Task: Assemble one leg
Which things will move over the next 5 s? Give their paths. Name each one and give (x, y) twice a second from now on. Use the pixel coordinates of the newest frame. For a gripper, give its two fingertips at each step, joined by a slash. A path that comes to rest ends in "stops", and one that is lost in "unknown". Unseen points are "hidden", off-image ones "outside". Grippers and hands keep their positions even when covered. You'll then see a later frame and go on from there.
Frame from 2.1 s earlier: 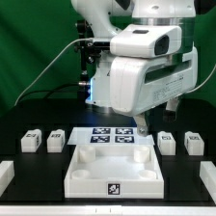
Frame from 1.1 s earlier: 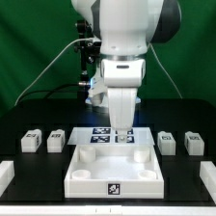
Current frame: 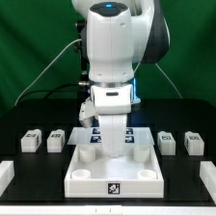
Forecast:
white square tabletop: (114, 172) (116, 171) (120, 175) (136, 179) (156, 183) (163, 185) stops
gripper: (113, 155)/(113, 150) (113, 153)/(113, 152) (114, 154)/(114, 152) (146, 170)/(146, 168) (157, 171)/(157, 170) (158, 177)/(154, 164) (158, 179)/(154, 162) (158, 172)/(158, 154) (183, 143)/(200, 132) (185, 140)/(214, 134) (190, 139)/outside

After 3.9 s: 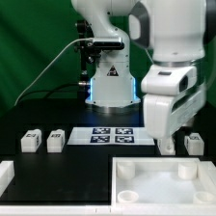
white table leg with tags: (194, 143) (194, 143) (194, 143) (194, 143) (194, 143) (194, 143) (196, 143) (197, 143) (194, 130) (191, 115) (192, 108)
gripper: (177, 146)/(192, 134) (183, 142)/(209, 133) (191, 139)/outside (186, 135)/(214, 133) (184, 139)/(214, 137) (185, 142)/(214, 140) (189, 143)/(207, 143) (192, 143)/(205, 143) (190, 137)/(204, 136) (181, 101)/(197, 99) (178, 104)/(195, 102)

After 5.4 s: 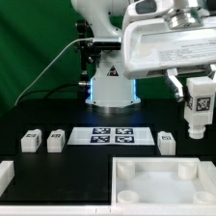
white table leg with tags: (199, 106) (203, 128) (206, 150) (207, 161) (206, 169) (206, 174) stops
gripper: (189, 99)/(208, 97) (182, 119)/(200, 117) (195, 148)/(214, 145) (194, 153)/(214, 150) (195, 162)/(214, 159) (195, 169)/(214, 166) (195, 167)/(214, 166) (182, 169)/outside (182, 170)/outside (178, 165)/outside (178, 167)/outside

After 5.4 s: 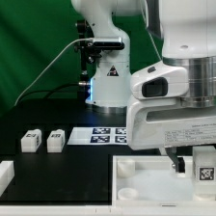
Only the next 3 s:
gripper: (183, 171)/outside (192, 170)/(214, 170) (193, 168)/(204, 176) (191, 166)/(206, 180) (190, 162)/outside (182, 171)/outside (195, 170)/outside

